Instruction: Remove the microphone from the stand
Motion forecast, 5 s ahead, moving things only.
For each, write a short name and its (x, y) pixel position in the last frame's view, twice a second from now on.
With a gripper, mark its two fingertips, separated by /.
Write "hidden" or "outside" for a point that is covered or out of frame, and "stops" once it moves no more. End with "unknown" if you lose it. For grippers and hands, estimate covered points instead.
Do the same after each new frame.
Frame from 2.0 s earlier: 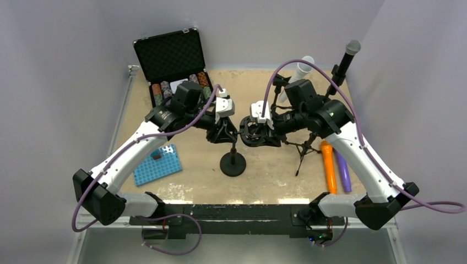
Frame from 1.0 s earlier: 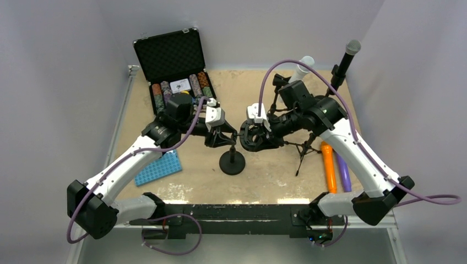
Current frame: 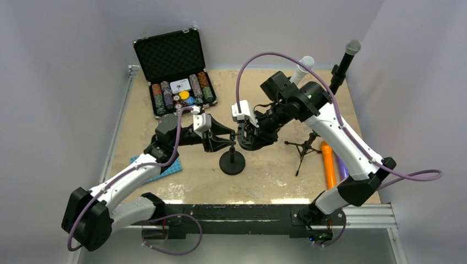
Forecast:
robot's left gripper: (235, 135)/(236, 144) (234, 135)/(235, 144) (231, 141)/(234, 155) (223, 148)/(229, 163) (218, 150)/(227, 165) (223, 147)/(230, 163) (225, 147)/(231, 162) (227, 149)/(232, 162) (224, 149)/(231, 164) (220, 155)/(230, 165) (217, 156)/(229, 164)
robot's right gripper: (251, 147)/(250, 145) (249, 149)/(248, 146) (248, 152)/(246, 136) (238, 139)/(237, 120) (232, 148)/(231, 131) (232, 147)/(231, 129) (234, 144)/(233, 125) (233, 142)/(233, 133) (233, 143)/(232, 134) (232, 144)/(229, 135) (232, 146)/(230, 137)

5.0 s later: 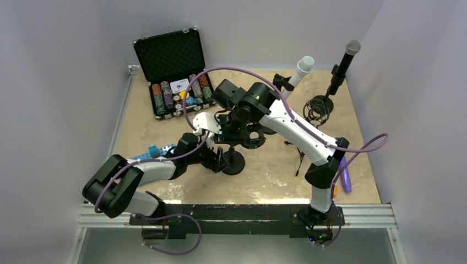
black stand with ring shock mount: (242, 148) (242, 149) (251, 152) (253, 152) (256, 153) (261, 152) (260, 151) (260, 156) (276, 158) (290, 153) (290, 148)
robot's left gripper: (217, 156)/(229, 164) (217, 155)/(229, 163) (222, 153)/(232, 163) (225, 155)/(232, 169) (241, 158)/(244, 172) (240, 159)/(244, 174) (235, 167)/(239, 182) (236, 165)/(240, 181) (227, 155)/(232, 173) (221, 153)/(228, 170) (220, 153)/(227, 171)
robot's right gripper: (232, 146)/(230, 137) (231, 146)/(231, 137) (251, 147)/(252, 137) (260, 147)/(261, 138) (251, 146)/(251, 136) (254, 145)/(255, 136) (250, 148)/(251, 140) (253, 156)/(254, 149) (260, 157)/(261, 149) (285, 150)/(287, 142) (284, 144)/(287, 136)

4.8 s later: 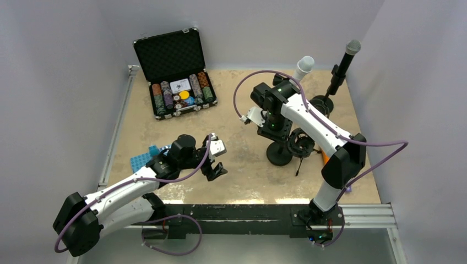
white microphone: (296, 78) (296, 78) (296, 78) (296, 78) (296, 78) (296, 77) (284, 89) (272, 101) (258, 114) (255, 116) (254, 117)
black round-base stand with clip: (274, 105) (274, 105) (274, 105) (274, 105) (274, 105) (274, 105) (262, 117) (251, 129) (238, 144) stops
robot's left gripper: (220, 153)/(227, 171) (220, 152)/(227, 170) (231, 125)/(240, 146) (261, 94)/(268, 113) (270, 97)/(276, 114) (279, 98)/(279, 101) (276, 101)/(277, 103) (258, 118)/(259, 120) (242, 139)/(242, 141) (230, 137)/(236, 150) (216, 128)/(223, 149)
robot's right gripper: (285, 144)/(287, 137) (280, 141)/(286, 125) (271, 123)/(283, 100) (307, 84)/(335, 69) (294, 94)/(315, 86) (292, 93)/(311, 86) (286, 88)/(303, 81) (270, 100)/(283, 86) (255, 116)/(261, 102) (251, 129)/(255, 112) (249, 126)/(253, 108)

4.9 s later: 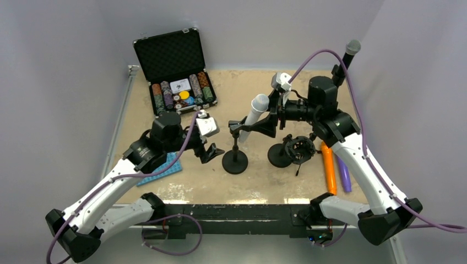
white microphone: (254, 117) (253, 118) (253, 119) (253, 121) (254, 122) (253, 122) (255, 120) (268, 106) (280, 91) (325, 101) (363, 120)
robot's left gripper: (217, 130)/(224, 150) (225, 117)/(233, 140) (234, 117)/(238, 137) (237, 122)/(239, 138) (239, 126)/(239, 135) (238, 126)/(239, 136) (241, 122)/(242, 138) (242, 127)/(243, 134) (242, 126)/(242, 136) (240, 119)/(242, 140) (237, 109)/(242, 133)
robot's right gripper: (250, 127)/(254, 109) (247, 123)/(250, 108) (247, 124)/(249, 110) (247, 125)/(249, 111) (247, 124)/(249, 112) (247, 124)/(249, 112) (247, 124)/(249, 112) (247, 123)/(249, 112) (269, 95)/(272, 81) (306, 90)/(317, 79) (351, 118)/(368, 117)

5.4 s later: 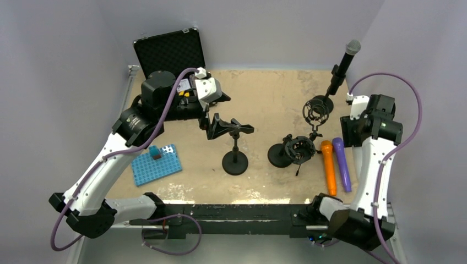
white microphone: (358, 150) (354, 159) (351, 165) stops
robot's left gripper: (231, 99)/(238, 126) (223, 100)/(231, 127) (223, 99)/(232, 126) (226, 100)/(235, 126) (229, 100)/(238, 125) (230, 100)/(238, 125) (226, 107)/(231, 135) (235, 117)/(235, 142) (236, 118)/(237, 139) (235, 119)/(237, 136) (238, 125)/(239, 132)
robot's right gripper: (347, 143)/(361, 142) (346, 144)/(358, 143) (341, 152)/(352, 152) (340, 153)/(351, 152) (335, 155)/(351, 157) (335, 156)/(355, 159) (342, 148)/(363, 151) (322, 140)/(347, 130) (278, 138)/(284, 112) (252, 135)/(254, 114) (243, 132)/(243, 124)

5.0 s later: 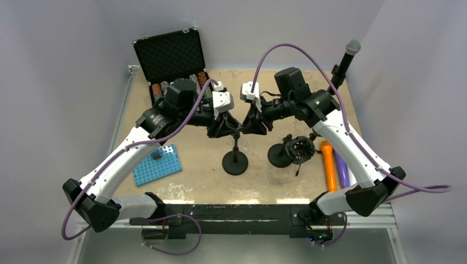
black round-base stand with clip: (236, 147) (236, 147) (236, 147) (236, 147) (237, 148) (239, 151) (248, 141) (268, 122) (270, 120) (272, 118) (274, 117)
robot's left gripper: (238, 125)/(239, 132) (239, 126)/(240, 133) (237, 126)/(239, 132) (240, 125)/(241, 131) (242, 131)/(243, 137) (241, 135)/(243, 143) (217, 134)/(228, 152) (213, 136)/(225, 153) (213, 134)/(224, 152) (212, 131)/(224, 150) (212, 126)/(223, 146)
robot's right gripper: (243, 132)/(243, 124) (242, 131)/(242, 127) (240, 130)/(241, 126) (240, 131)/(241, 127) (243, 137)/(243, 134) (245, 144)/(245, 141) (250, 126)/(251, 123) (273, 102)/(275, 100) (277, 102)/(288, 92) (309, 76)/(333, 66) (328, 74)/(353, 75)

